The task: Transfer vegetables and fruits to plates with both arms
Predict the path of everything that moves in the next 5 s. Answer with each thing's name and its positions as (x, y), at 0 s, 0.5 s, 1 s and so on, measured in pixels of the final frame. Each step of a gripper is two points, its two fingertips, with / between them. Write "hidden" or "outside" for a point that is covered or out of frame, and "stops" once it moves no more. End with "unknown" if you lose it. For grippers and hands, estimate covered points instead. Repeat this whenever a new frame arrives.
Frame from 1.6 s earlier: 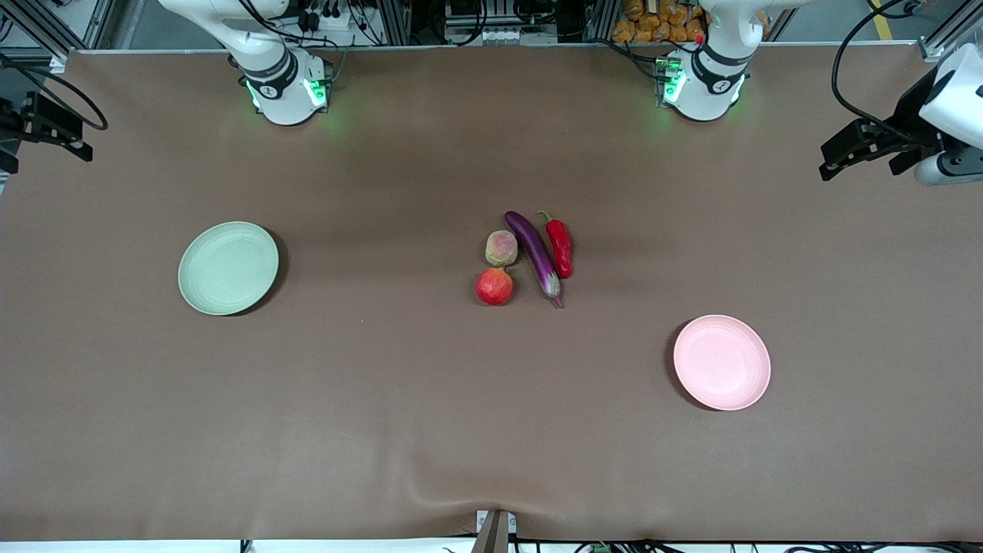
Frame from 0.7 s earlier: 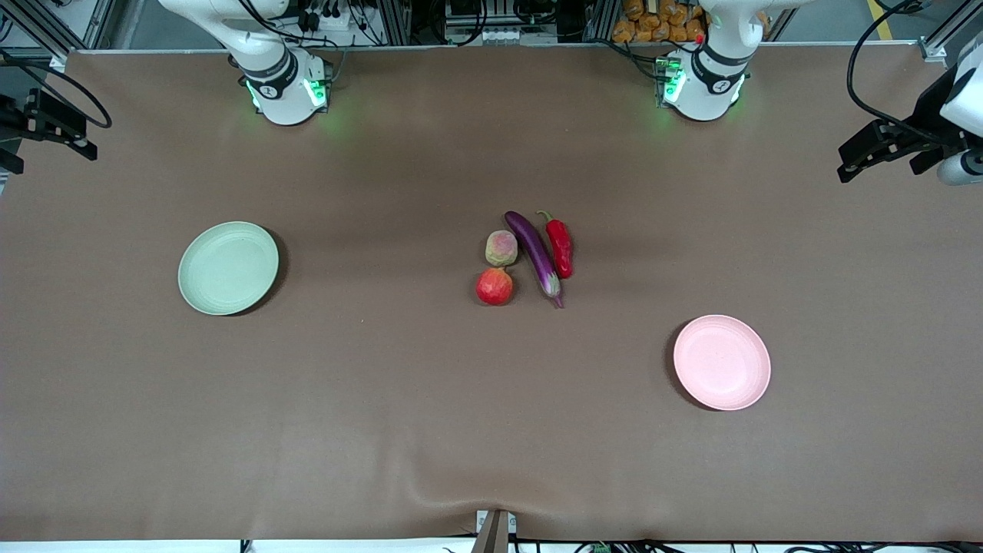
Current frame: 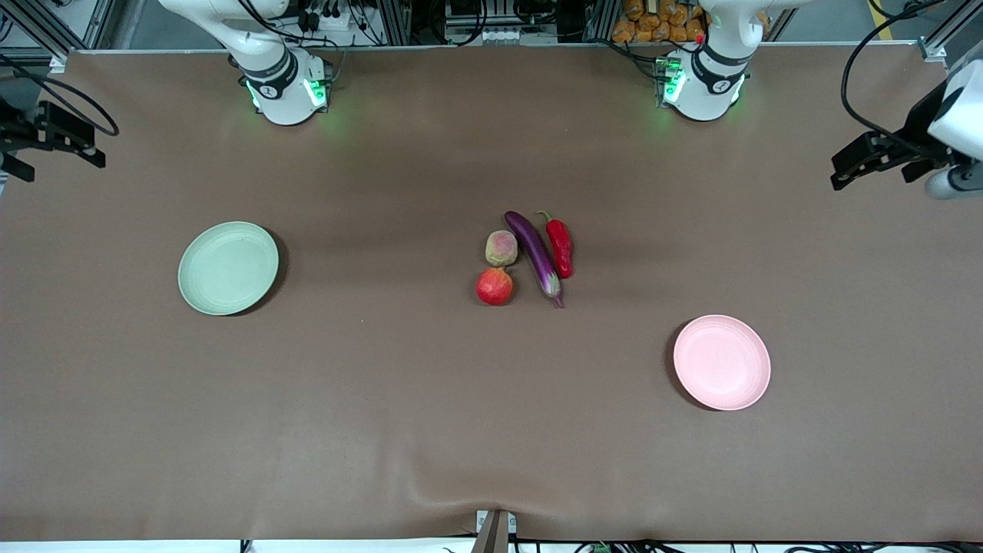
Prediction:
red chili pepper: (559, 246) (559, 246) (559, 246) (559, 246) (559, 246) (572, 253) (629, 283) (686, 312) (733, 349) (745, 370) (741, 371)
red pomegranate: (495, 286) (495, 286) (495, 286) (495, 286) (495, 286) (495, 286) (495, 286) (495, 286) (493, 285) (483, 290) (416, 297)
robot's left gripper: (836, 185)/(900, 177) (734, 222)/(790, 215) (619, 242)/(666, 230) (561, 245)/(600, 231) (550, 248)/(584, 236) (547, 250)/(572, 241) (572, 269)/(585, 264) (676, 309)/(690, 304) (732, 354)/(747, 351) (736, 374)/(749, 372) (738, 380)/(764, 374)
robot's right gripper: (38, 175)/(103, 162) (39, 204)/(103, 192) (44, 213)/(107, 202) (113, 265)/(164, 254) (183, 286)/(231, 273) (259, 269)/(307, 272) (359, 275)/(399, 293) (444, 289)/(473, 316) (478, 266)/(506, 293) (482, 272)/(506, 292) (431, 279)/(455, 305)

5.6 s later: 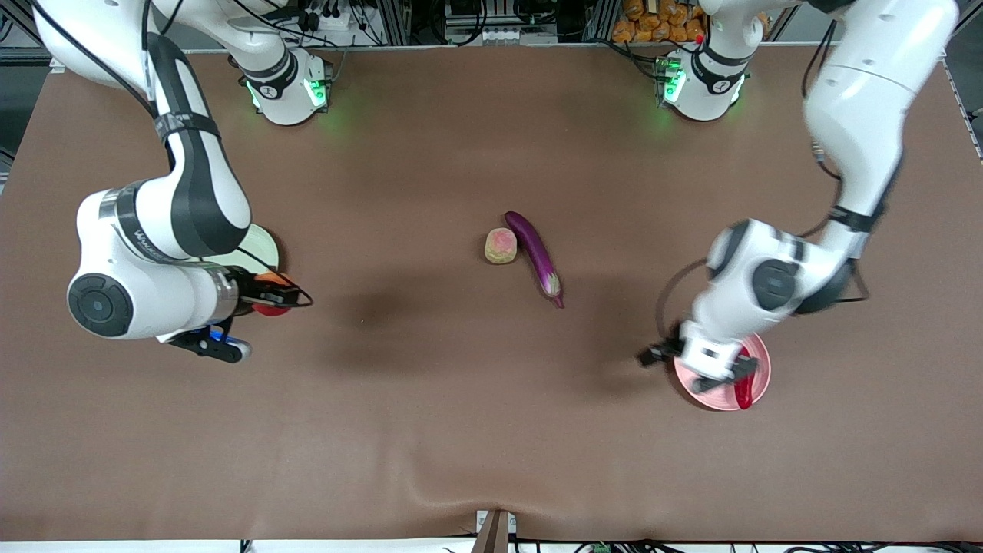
purple eggplant: (536, 255) (536, 255) (538, 256) (573, 272) (608, 288) (674, 311) (728, 331) (718, 341) (697, 350) (688, 354) (683, 356)
red pomegranate: (272, 295) (243, 284) (218, 273) hidden hidden hidden (227, 270) stops
pink-green peach: (501, 247) (501, 247) (501, 247) (500, 249) (499, 251) (499, 252) (499, 252) (498, 254) hidden hidden (266, 263)
robot's left gripper: (648, 365)/(685, 350) (550, 313)/(584, 293) (537, 287)/(566, 267) (542, 280)/(554, 272) (600, 312)/(613, 304) (681, 345)/(696, 340) (731, 365)/(747, 362) (722, 373)/(737, 370) (698, 380)/(717, 377) (731, 387)/(777, 380) (786, 349)/(838, 341)
robot's right gripper: (259, 279)/(296, 290) (217, 273)/(250, 275) (203, 265)/(233, 265) (201, 259)/(238, 259) (278, 249)/(314, 262) (403, 224)/(435, 248) (483, 222)/(508, 251) (496, 234)/(517, 256) (456, 244)/(476, 263) (311, 243)/(338, 257) (257, 250)/(284, 260)

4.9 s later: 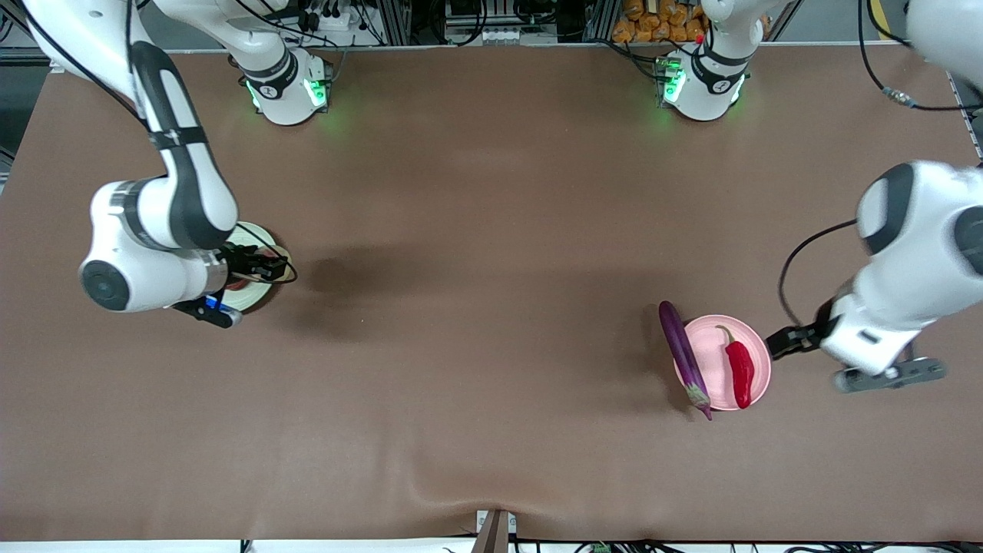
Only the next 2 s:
robot's left gripper: (773, 357)/(826, 349) (838, 299)/(895, 290) (841, 240)/(906, 230) (854, 212)/(919, 201) (852, 206)/(915, 196)
robot's right gripper: (257, 250)/(283, 260) (234, 253)/(259, 259) (213, 245)/(250, 252) (151, 243)/(198, 244) (78, 189)/(138, 177)

